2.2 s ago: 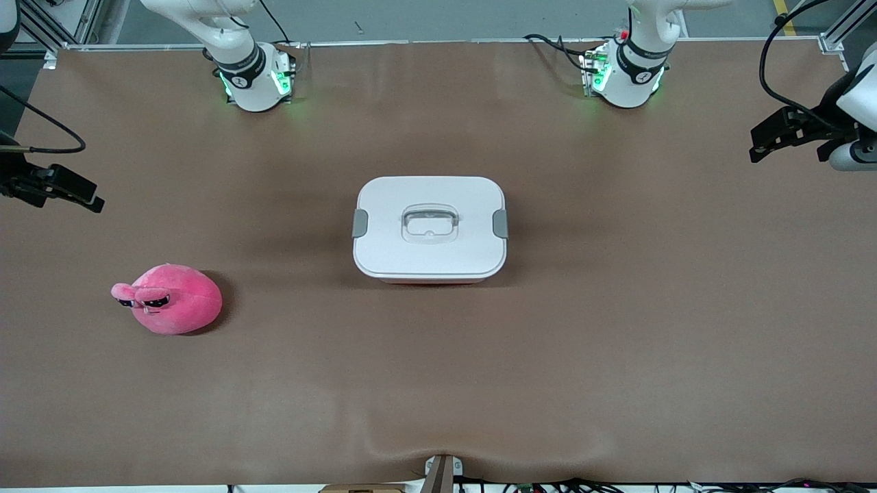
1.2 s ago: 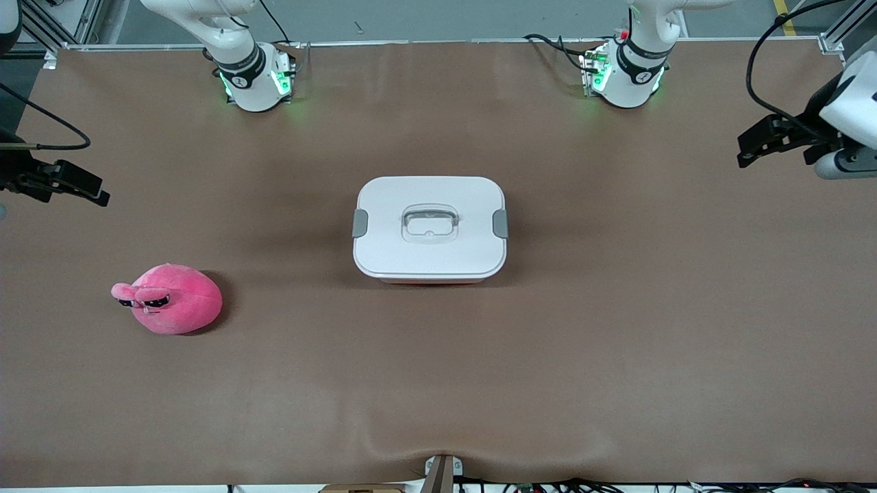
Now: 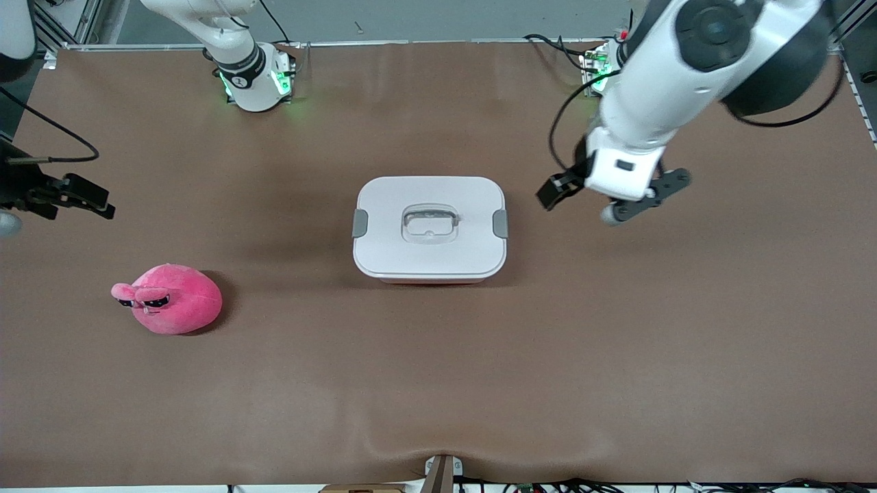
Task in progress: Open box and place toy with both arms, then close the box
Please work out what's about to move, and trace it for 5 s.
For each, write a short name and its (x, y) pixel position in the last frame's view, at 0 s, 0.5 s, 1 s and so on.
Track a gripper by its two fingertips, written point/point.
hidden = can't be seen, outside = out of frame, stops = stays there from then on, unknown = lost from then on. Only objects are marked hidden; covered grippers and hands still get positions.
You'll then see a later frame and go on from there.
white box lid with handle: (430, 226) (430, 226) (430, 226) (430, 226) (430, 226) (430, 226) (430, 227) (430, 228) (430, 229) (432, 226) (461, 229)
robot's left gripper: (549, 206)/(591, 183) (479, 217)/(509, 185) (442, 220)/(458, 187) (437, 228)/(443, 195) (434, 234)/(435, 204) (434, 232)/(434, 208) (435, 230)/(435, 215) (435, 225)/(435, 221) (435, 224)/(435, 221) (428, 217)/(429, 214) (469, 225)/(470, 222)
robot's right gripper: (57, 214)/(110, 213) (106, 239)/(153, 237) (122, 269)/(166, 261) (120, 291)/(163, 283) (127, 297)/(164, 291) (134, 298)/(161, 293) (141, 299)/(160, 296) (150, 298)/(153, 297) (143, 298)/(146, 298) (134, 286)/(136, 285) (137, 273)/(139, 272)

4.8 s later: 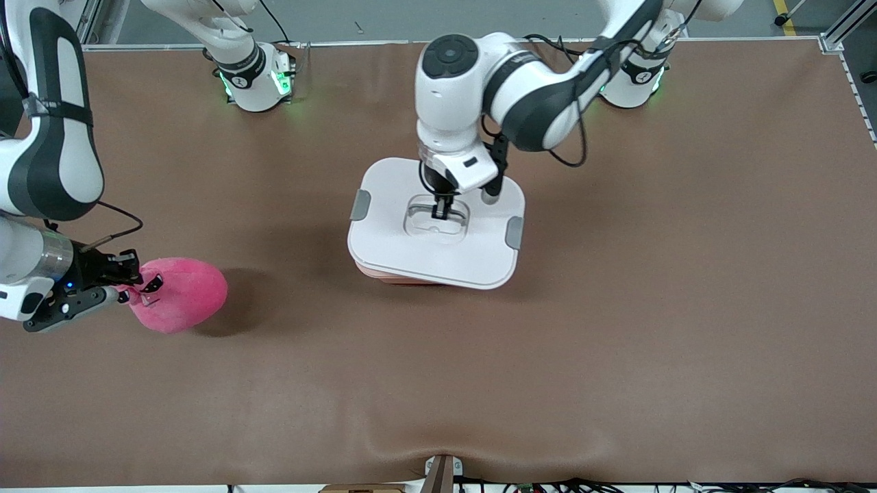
white box lid with handle: (436, 223) (507, 234) (575, 237) (622, 238) (666, 238) (675, 238) (683, 237) (691, 237) (691, 237) (690, 237) (683, 236)
pink plush toy: (177, 294) (178, 281) (202, 273) (261, 251) (318, 230) (340, 227) (362, 223) (383, 221) (393, 223) (393, 225) (412, 227)
robot's left gripper: (444, 217)/(444, 214) (517, 234)/(518, 231) (600, 238)/(602, 235) (646, 241)/(649, 238) (679, 245)/(681, 243) (697, 245)/(700, 243) stops
robot's right gripper: (136, 280)/(138, 279) (138, 270)/(141, 269) (153, 260)/(155, 258) (232, 232)/(234, 229) (300, 203)/(301, 200) (359, 183)/(359, 180) (378, 179)/(377, 177) (383, 188)/(381, 185) (389, 190)/(388, 188) stops

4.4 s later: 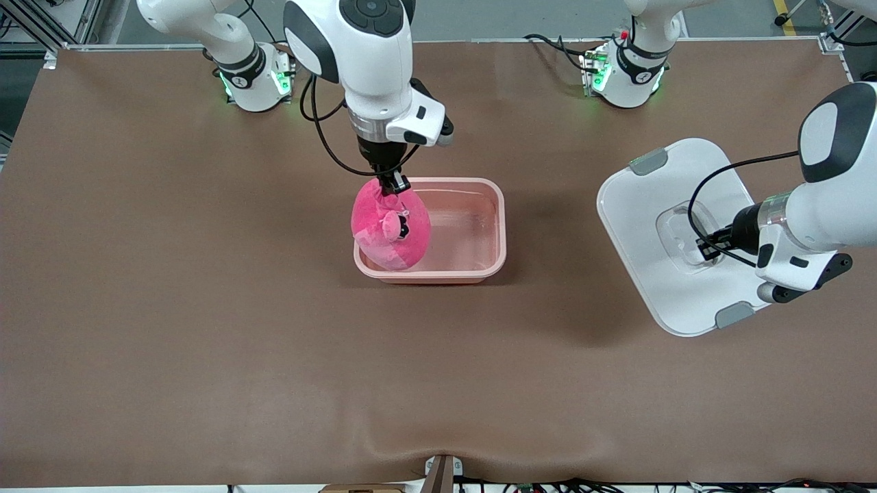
white box lid with handle: (691, 237) (684, 236) (677, 235) (655, 233) (568, 232) (504, 242) (457, 242) (447, 237) (437, 233) (431, 229) (430, 227)
pink plush toy: (391, 225) (410, 227) (429, 229) (445, 231) (445, 231) (445, 231) hidden hidden hidden hidden hidden
robot's left gripper: (701, 245)/(704, 243) (701, 245)/(704, 243) (701, 244)/(704, 243) (665, 240)/(668, 238) (581, 235)/(583, 232) (512, 243)/(513, 240) (461, 239)/(461, 236) (443, 236)/(444, 233) (436, 228)/(436, 225) stops
robot's right gripper: (388, 191)/(386, 189) (387, 191)/(385, 188) (397, 200)/(378, 172) (358, 221)/(342, 181) (250, 236)/(266, 189) (151, 219)/(196, 182) (115, 211)/(170, 191) (84, 204)/(141, 202) (48, 194)/(102, 200) (17, 199)/(74, 201) (22, 194)/(78, 195)

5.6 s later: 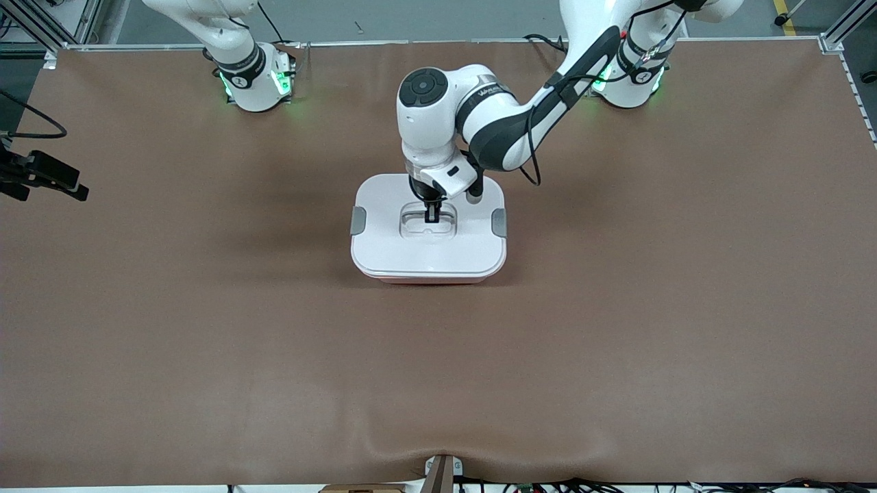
robot's left gripper: (434, 218)/(434, 216) (436, 220)/(436, 218) (436, 220)/(436, 217) (437, 230)/(438, 211) (454, 231)/(463, 192) (531, 224)/(558, 186) (619, 220)/(663, 191) (685, 204)/(739, 186) (730, 161)/(788, 150) (744, 134)/(802, 127) (742, 134)/(801, 128)

